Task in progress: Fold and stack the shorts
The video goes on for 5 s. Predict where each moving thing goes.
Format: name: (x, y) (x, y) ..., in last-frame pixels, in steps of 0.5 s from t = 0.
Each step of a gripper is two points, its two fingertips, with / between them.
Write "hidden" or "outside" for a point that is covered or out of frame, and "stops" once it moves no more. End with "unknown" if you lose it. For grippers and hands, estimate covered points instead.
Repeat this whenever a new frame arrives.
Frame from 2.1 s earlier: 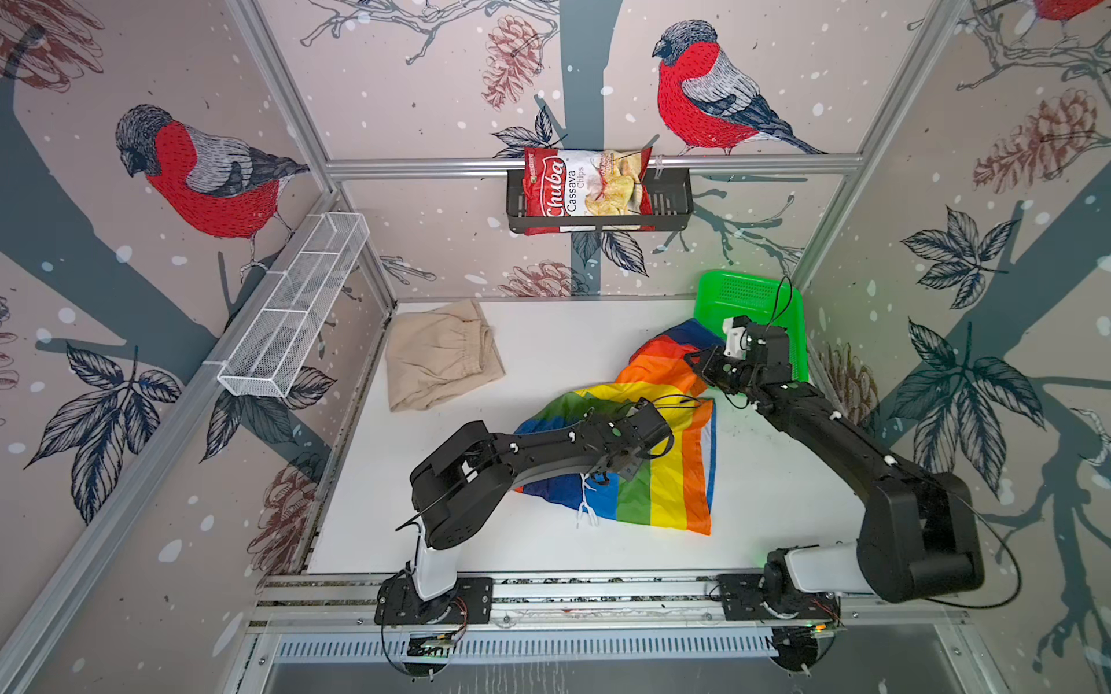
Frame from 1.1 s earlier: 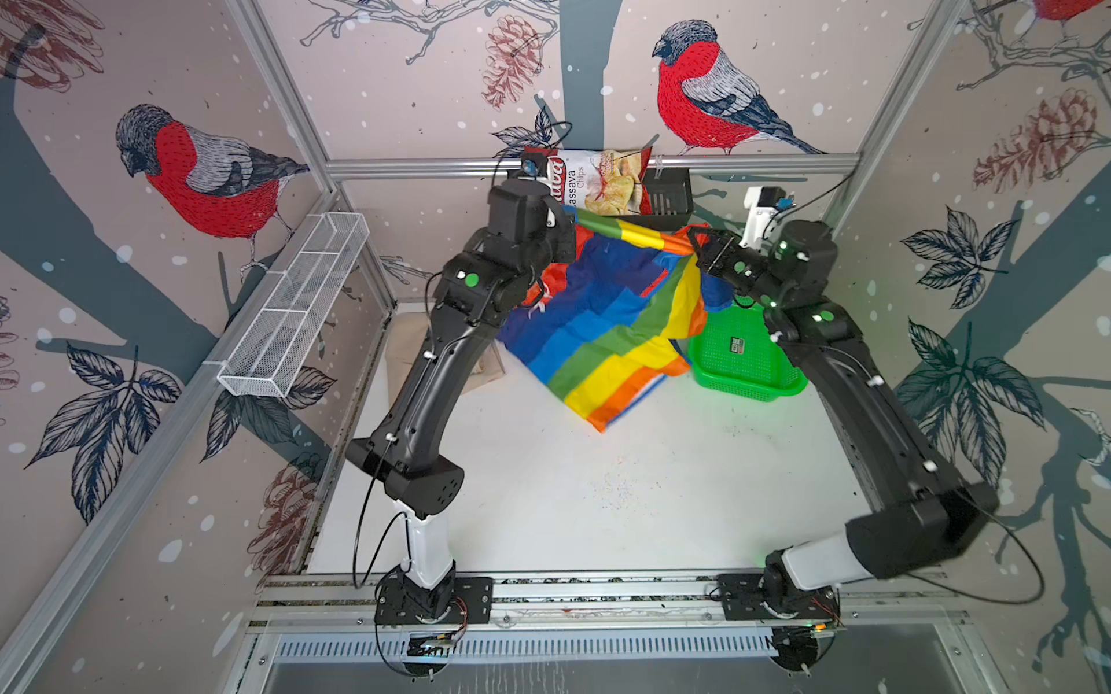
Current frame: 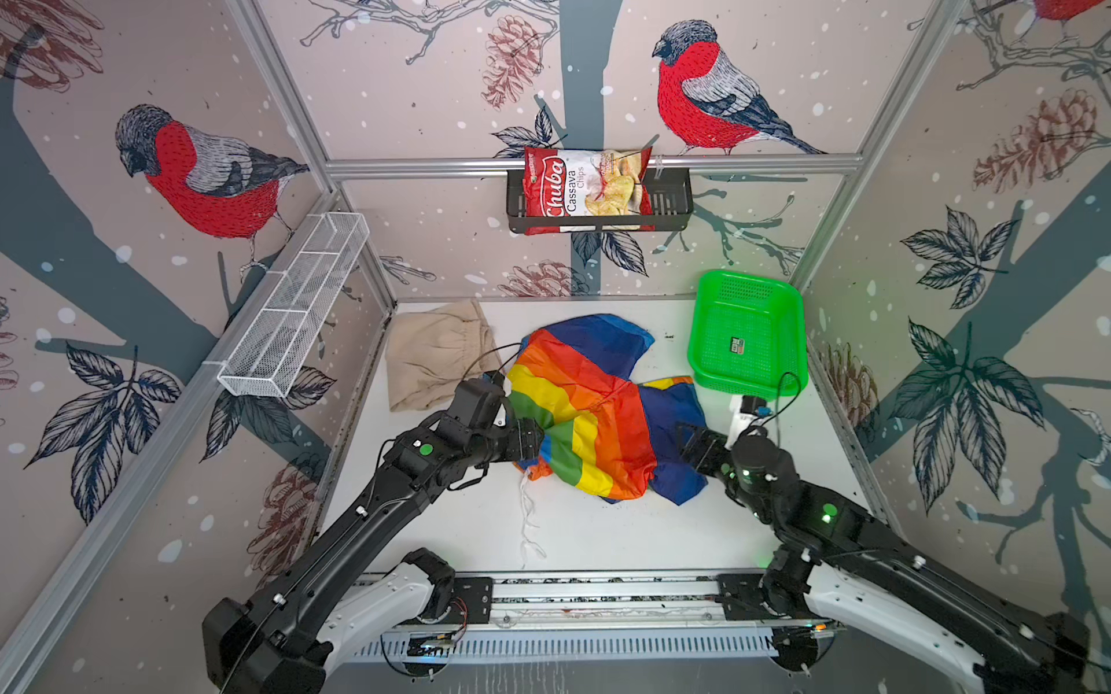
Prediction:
rainbow striped shorts: (604, 411) (604, 420) (604, 420) (601, 422) (601, 425) (599, 427) (575, 429) stops
robot's left gripper: (506, 436)/(542, 433) (481, 441)/(516, 432) (487, 436)/(507, 429) (478, 435)/(496, 427) (453, 447)/(484, 433) (479, 432)/(485, 429) (496, 387)/(497, 387) (496, 376)/(522, 366) (480, 473)/(509, 460) (509, 500)/(510, 500) (513, 488)/(515, 487)
robot's right gripper: (677, 422)/(705, 432) (718, 389)/(747, 407) (735, 381)/(746, 394) (775, 369)/(785, 384) (730, 357)/(755, 373) (643, 424)/(670, 425) (597, 452)/(620, 447) (651, 426)/(688, 432) (656, 487)/(691, 496) (666, 463)/(667, 463) (675, 437)/(691, 437)

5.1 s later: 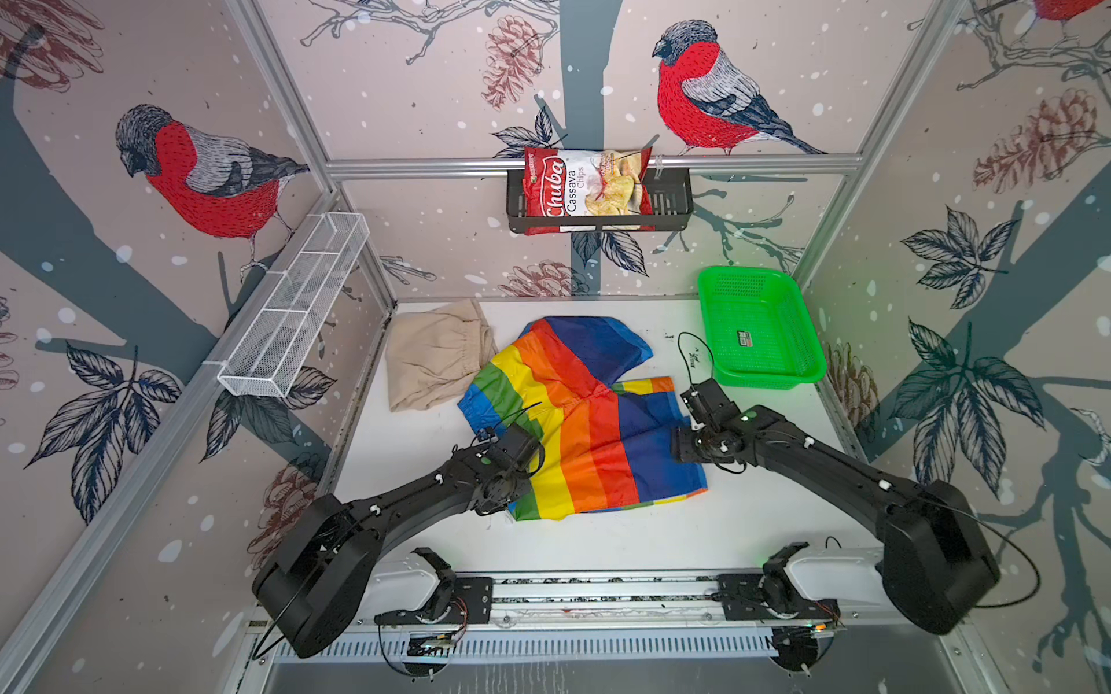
rainbow striped shorts: (578, 423) (576, 427) (579, 427) (580, 427) (581, 428) (582, 428) (589, 429) (606, 451) stops
robot's left gripper: (509, 488)/(511, 487) (499, 488)/(501, 488) (492, 484)/(500, 482) (501, 428)/(524, 424) (587, 453)/(604, 456) (588, 467)/(604, 469) (596, 466)/(611, 467) (613, 489)/(628, 496) (520, 405)/(553, 401) (474, 420)/(512, 404) (487, 429)/(511, 418)
robot's right gripper: (671, 448)/(704, 448) (662, 460)/(666, 460) (670, 484)/(675, 486) (691, 408)/(707, 416) (670, 399)/(683, 405) (678, 384)/(679, 385) (676, 375)/(682, 378) (655, 335)/(679, 342) (645, 367)/(671, 372) (623, 323)/(650, 325) (606, 336)/(622, 338)

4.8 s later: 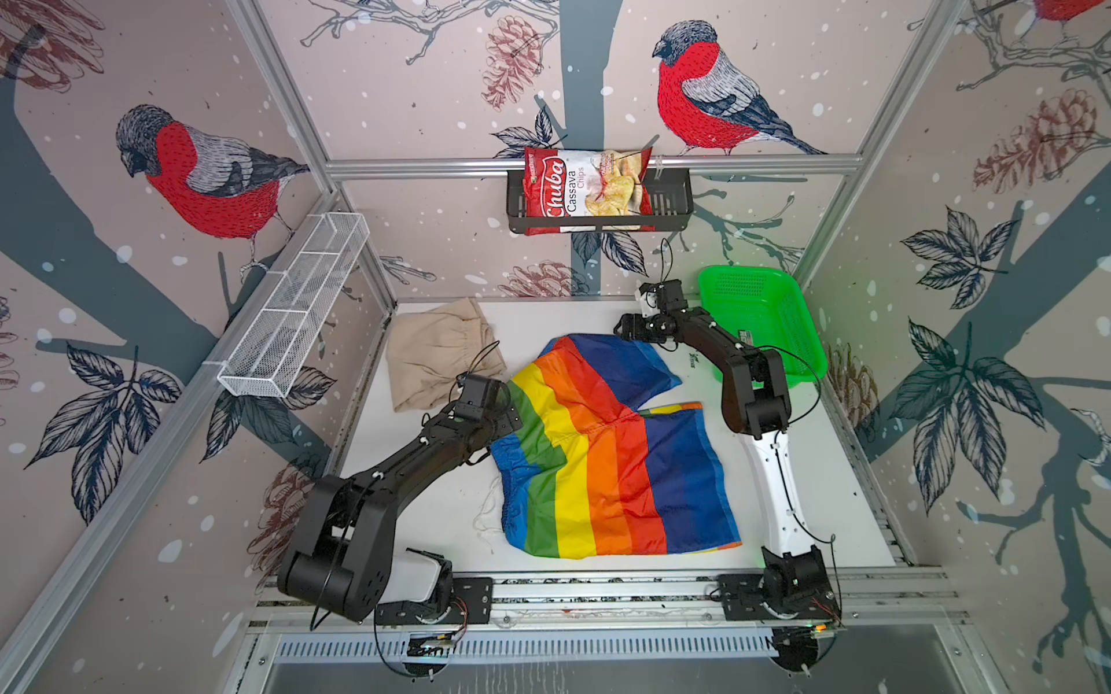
rainbow striped shorts: (609, 453) (611, 455) (602, 448) (599, 470) (601, 463) (601, 462) (598, 465) (597, 478) (599, 487) stops
robot's left gripper: (476, 430)/(513, 414) (505, 401)/(507, 400) (486, 403)/(488, 402) (485, 415)/(487, 415) (486, 422)/(488, 422) (472, 407)/(499, 394) (506, 371)/(535, 361) (522, 357)/(550, 347) (524, 402)/(549, 391) (525, 424)/(549, 415) (525, 419)/(550, 409)
robot's right gripper: (612, 331)/(636, 334) (611, 348)/(612, 348) (640, 345)/(649, 344) (649, 396)/(674, 394) (633, 393)/(660, 390) (629, 343)/(653, 346) (620, 359)/(620, 359) (588, 413)/(589, 413) (573, 477)/(599, 457) (632, 402)/(662, 401) (594, 432)/(612, 431)

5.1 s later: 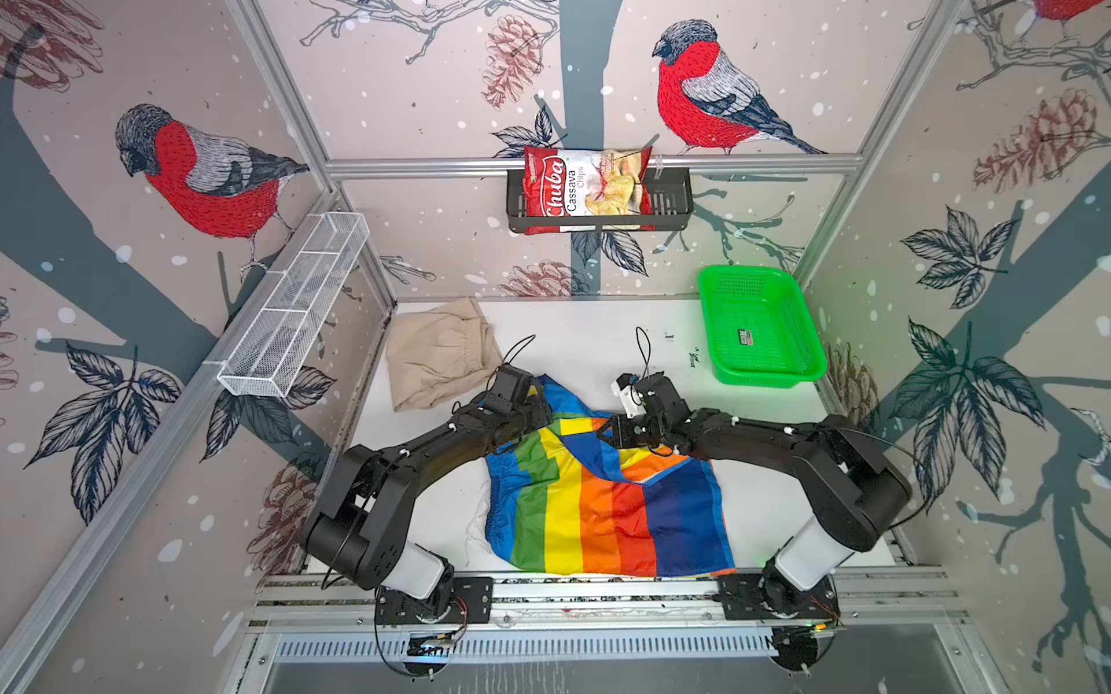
rainbow striped shorts: (601, 489) (605, 470) (616, 453) (617, 449) (614, 449) (613, 450) (612, 451) (613, 447) (612, 430) stops
robot's left gripper: (526, 419)/(550, 409) (522, 427)/(548, 417) (525, 381)/(551, 370) (515, 381)/(537, 373) (492, 450)/(516, 443) (506, 502)/(540, 492) (509, 518)/(543, 508) (520, 509)/(539, 502) (501, 481)/(530, 469) (490, 490)/(525, 476) (500, 493)/(531, 480)
robot's right gripper: (597, 433)/(605, 433) (642, 341)/(643, 341) (655, 306)/(662, 307) (658, 318)/(683, 320) (671, 425)/(703, 429) (668, 520)/(708, 523) (669, 556)/(720, 559) (673, 558)/(721, 565) (663, 490)/(705, 498) (683, 512)/(730, 524) (687, 538)/(729, 551)

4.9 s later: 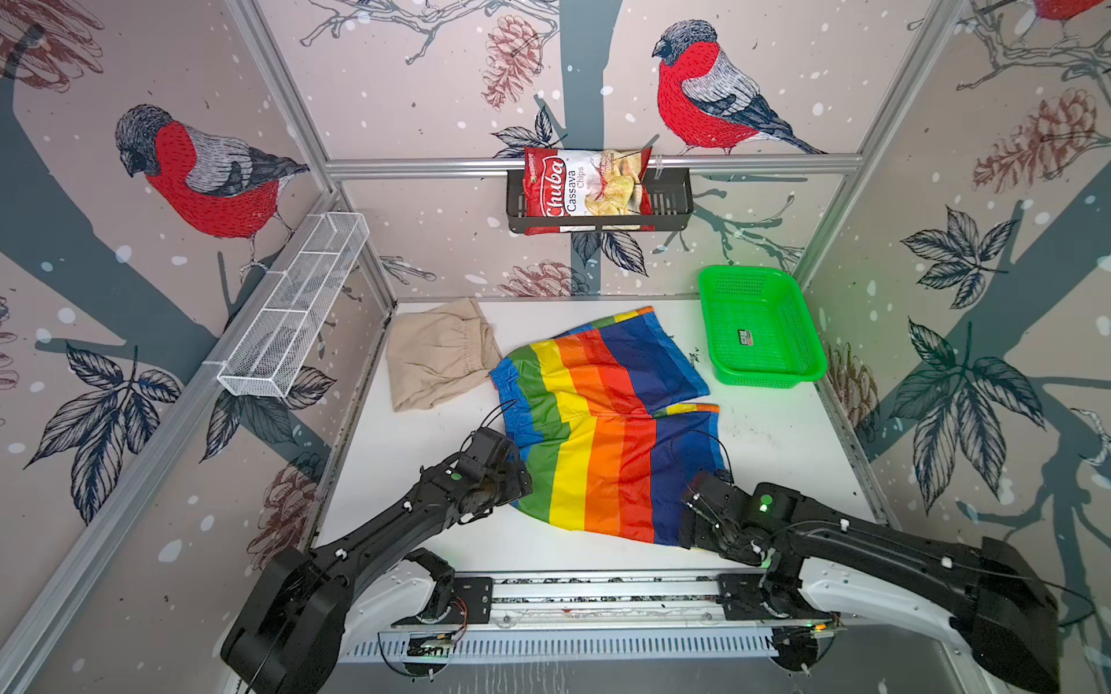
rainbow striped shorts: (611, 430) (611, 425) (604, 409) (614, 401) (625, 392) (624, 389) (620, 388) (616, 387) (617, 385) (617, 380) (597, 386)
robot's left gripper: (496, 497)/(530, 483) (526, 482)/(527, 482) (518, 458)/(519, 458) (513, 432)/(515, 431) (513, 416)/(518, 413) (494, 426)/(501, 422) (500, 403)/(527, 392) (523, 390)/(537, 385) (525, 387)/(526, 386) (506, 428)/(507, 427) (490, 423)/(493, 421)
robot's right gripper: (682, 538)/(729, 551) (700, 527)/(701, 527) (715, 454)/(716, 455) (742, 390)/(743, 391) (733, 334)/(734, 334) (687, 304)/(688, 305) (665, 310)/(666, 311) (665, 314)/(666, 315) (674, 305)/(675, 306) (657, 285)/(658, 286) (622, 293)/(629, 294)

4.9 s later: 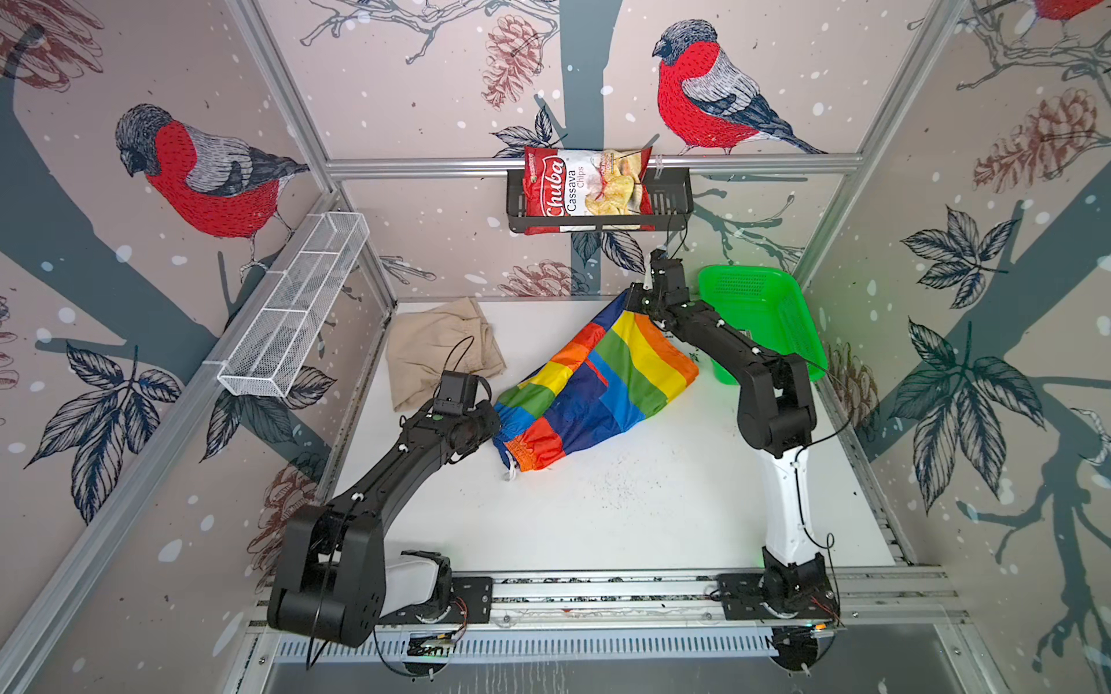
rainbow striped shorts: (597, 385) (596, 389) (595, 393) (597, 403) (597, 411) (597, 412) (592, 408) (599, 409) (610, 411) (620, 413) (620, 413)
robot's left gripper: (490, 425)/(491, 424) (471, 412)/(496, 397) (534, 411)/(558, 403) (560, 425)/(583, 420) (552, 412)/(574, 409) (562, 395)/(582, 395) (519, 356)/(541, 354) (497, 392)/(520, 387) (490, 396)/(500, 393) (527, 402)/(535, 399) (463, 397)/(488, 384)
robot's right gripper: (628, 292)/(629, 292) (617, 293)/(635, 297) (650, 363)/(670, 367) (660, 420)/(681, 425) (651, 390)/(666, 393) (626, 407)/(627, 407) (640, 413)/(641, 414) (637, 351)/(640, 352) (642, 345)/(645, 346) (644, 300)/(649, 301) (569, 399)/(612, 380)

